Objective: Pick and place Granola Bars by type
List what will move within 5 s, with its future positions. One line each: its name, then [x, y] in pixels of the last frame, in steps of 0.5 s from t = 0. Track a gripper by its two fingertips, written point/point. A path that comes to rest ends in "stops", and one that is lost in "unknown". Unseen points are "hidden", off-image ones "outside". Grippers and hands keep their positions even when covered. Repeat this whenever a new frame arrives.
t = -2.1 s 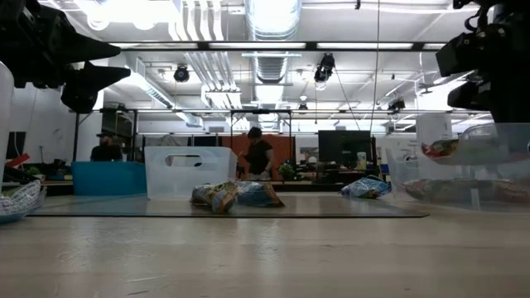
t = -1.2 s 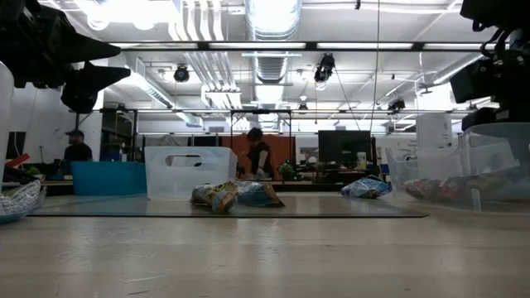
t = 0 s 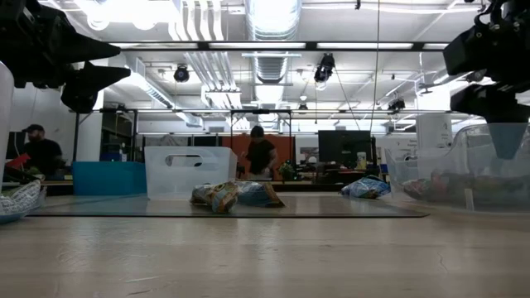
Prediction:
robot's right gripper: outside/[508, 156] outside/[489, 128] outside/[461, 32] outside outside outside outside outside outside outside outside

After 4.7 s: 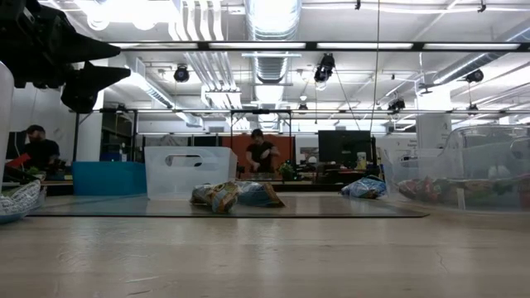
blue and yellow granola bar: hidden hidden hidden [343, 3] [272, 2] [219, 3] hidden hidden hidden hidden hidden
robot's left gripper: [128, 77]/[120, 59] [128, 77]/[120, 59] [129, 74]/[120, 56] [129, 38]/[120, 19] outside outside outside outside outside outside outside

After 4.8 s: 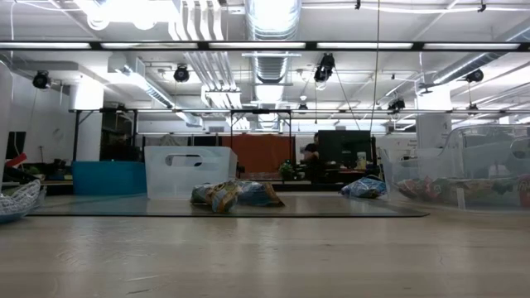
blue and yellow granola bar: hidden hidden [200, 85] [200, 115] [200, 152] [196, 169] [191, 181] [190, 185] stops
robot's left gripper: outside [209, 10]/[209, 10] [209, 69]/[209, 69] [211, 117]/[211, 117] [213, 143]/[213, 143] [202, 175]/[202, 175] [204, 180]/[204, 180] [204, 179]/[202, 181] [202, 177]/[197, 182] [219, 143]/[217, 148] [244, 70]/[250, 70]

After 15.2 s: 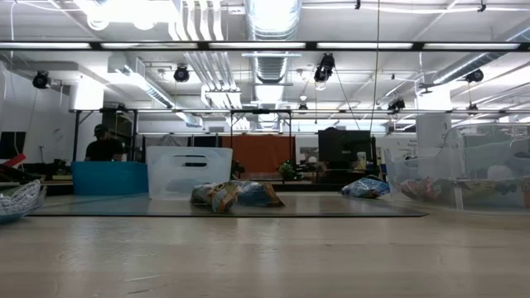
blue granola bar: hidden hidden [204, 3] [199, 36] [190, 90] [192, 130] [193, 159] [190, 178] [187, 181] stops
robot's left gripper: outside outside outside [212, 20]/[212, 20] [202, 85]/[202, 84] [192, 138]/[192, 138] [198, 158]/[198, 158] [199, 180]/[199, 180] [198, 182]/[198, 182] [197, 181]/[197, 182] [204, 144]/[205, 144]

